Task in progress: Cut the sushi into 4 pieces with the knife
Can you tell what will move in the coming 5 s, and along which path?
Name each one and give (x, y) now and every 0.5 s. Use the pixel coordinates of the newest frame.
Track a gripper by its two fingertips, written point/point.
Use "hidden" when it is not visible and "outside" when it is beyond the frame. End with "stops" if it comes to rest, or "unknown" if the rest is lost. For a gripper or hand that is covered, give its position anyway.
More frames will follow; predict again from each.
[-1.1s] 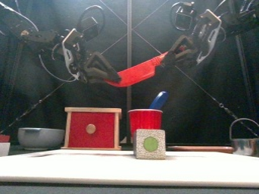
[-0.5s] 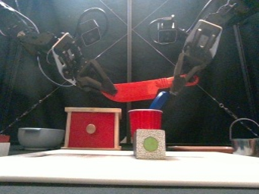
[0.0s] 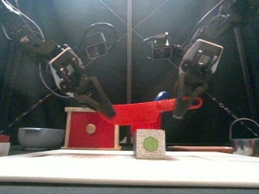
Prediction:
red plastic knife: (146, 111) (149, 118) (151, 119) (153, 123) (154, 138) (156, 132) (158, 122) (160, 115) (163, 115) (163, 114) (163, 125)
toy sushi piece: (150, 144) (150, 144) (151, 144) (153, 145) (157, 145) (157, 145) (157, 145) (159, 145) (166, 145) (171, 145) (174, 145)
toy sushi piece: (148, 144) (148, 144) (149, 144) (151, 144) (153, 144) (153, 144) (153, 144) (155, 144) (159, 144) (162, 144) (165, 144)
toy sushi piece: (146, 143) (146, 143) (147, 143) (148, 143) (150, 144) (150, 144) (150, 144) (150, 144) (152, 144) (154, 144) (157, 144)
robot's left gripper: (103, 106)/(102, 103) (106, 112)/(105, 110) (105, 112)/(104, 109) (104, 113)/(103, 110) (101, 136)/(100, 134) (105, 123)/(105, 121) (109, 100)/(108, 97) (112, 107)/(111, 103) (114, 101)/(113, 96) (114, 98)/(112, 92) (111, 115)/(109, 111)
robot's right gripper: (179, 108)/(179, 109) (185, 116)/(184, 116) (186, 116)/(185, 116) (187, 119)/(186, 120) (191, 137)/(191, 137) (184, 125)/(184, 125) (191, 107)/(191, 108) (196, 113)/(196, 114) (197, 110)/(196, 111) (198, 109)/(197, 110) (199, 119)/(198, 119)

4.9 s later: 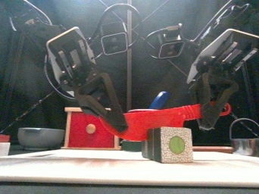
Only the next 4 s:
red plastic knife: (162, 121) (166, 142) (164, 142) (159, 124) (165, 105) (169, 109) (174, 113) stops
toy sushi piece: (174, 145) (174, 146) (174, 146) (174, 145) (174, 145) (179, 146) (182, 145) (183, 145) (185, 146)
toy sushi piece: (165, 144) (166, 145) (166, 145) (166, 144) (166, 144) (169, 145) (170, 145) stops
toy sushi piece: (157, 144) hidden hidden (146, 143) stops
robot's left gripper: (112, 111)/(110, 106) (107, 140)/(105, 138) (113, 141)/(112, 140) (118, 110)/(117, 107) (118, 92)/(117, 86) (118, 101)/(116, 95) (123, 100)/(122, 94) (124, 102)/(123, 96) (124, 114)/(122, 109)
robot's right gripper: (198, 114)/(197, 114) (204, 143)/(203, 143) (192, 139)/(191, 139) (187, 112)/(186, 113) (203, 99)/(202, 100) (208, 112)/(206, 113) (209, 120)/(207, 120) (203, 120)/(202, 121) (198, 117)/(196, 118)

